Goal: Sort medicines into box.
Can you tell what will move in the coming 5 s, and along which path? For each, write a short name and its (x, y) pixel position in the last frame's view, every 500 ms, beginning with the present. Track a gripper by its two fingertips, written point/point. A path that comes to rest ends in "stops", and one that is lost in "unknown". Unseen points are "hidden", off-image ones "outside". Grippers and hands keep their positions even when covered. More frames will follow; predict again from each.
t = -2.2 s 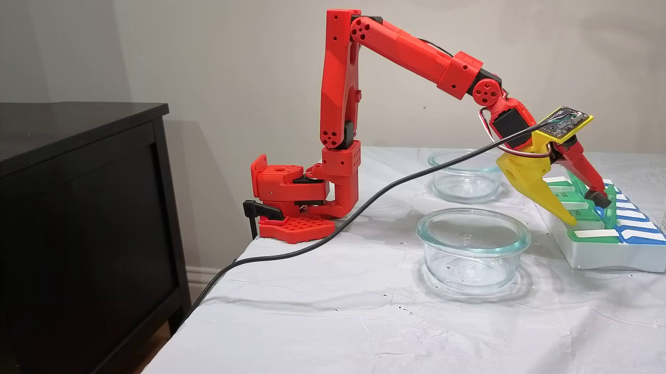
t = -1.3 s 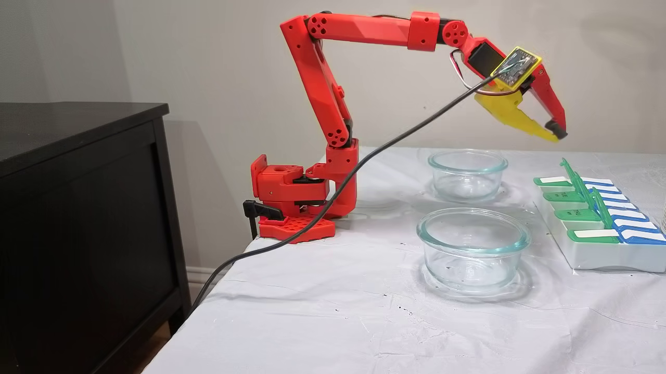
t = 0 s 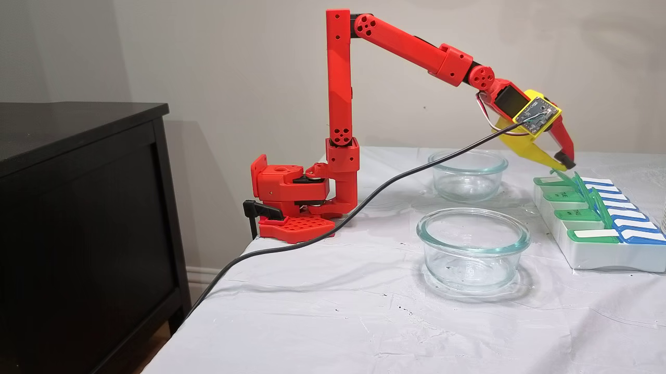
green pill box lid: (582, 188) (582, 188) (582, 188) (582, 188) (582, 188) (582, 188) (582, 188) (583, 188) (585, 188) (578, 196) (569, 205)
red and yellow gripper: (566, 170)/(573, 166) (566, 186)/(571, 183) (560, 186)/(566, 182) (554, 186)/(560, 182) (553, 186)/(560, 181) (551, 188)/(557, 183) (573, 170)/(580, 166) (583, 167)/(590, 163) (589, 170)/(596, 165) (575, 187)/(582, 181) (558, 206)/(564, 201)

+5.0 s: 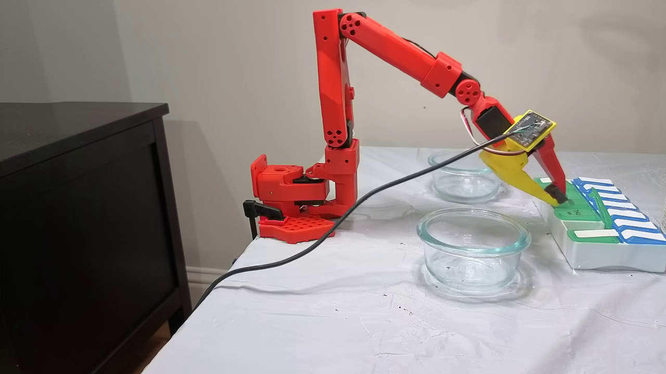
green pill box lid: (603, 208) (603, 208) (603, 208) (603, 208) (603, 208) (600, 209) (590, 218) (584, 223) stops
red and yellow gripper: (558, 206)/(564, 201) (558, 204)/(565, 198) (583, 189)/(590, 183) (607, 173)/(614, 167) (610, 185)/(617, 180) (602, 195)/(609, 189) (591, 214)/(598, 209) (574, 220)/(581, 215) (576, 226)/(583, 221) (578, 229)/(586, 223) (581, 229)/(588, 220)

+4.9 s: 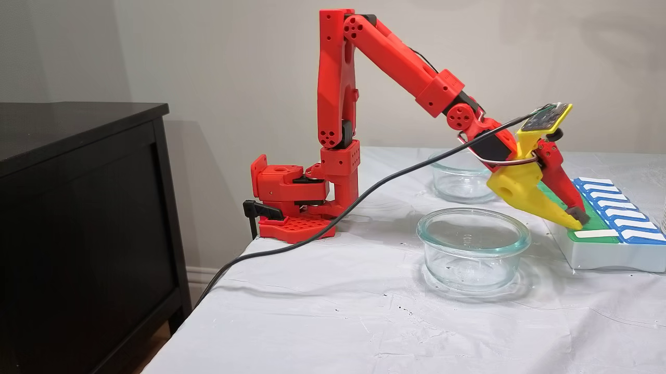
red and yellow gripper: (581, 229)/(588, 220) (585, 229)/(591, 219) (576, 229)/(581, 221) (556, 193)/(562, 186) (525, 170)/(532, 163) (452, 194)/(458, 189) (413, 215)/(420, 212) (407, 219)/(414, 216) stops

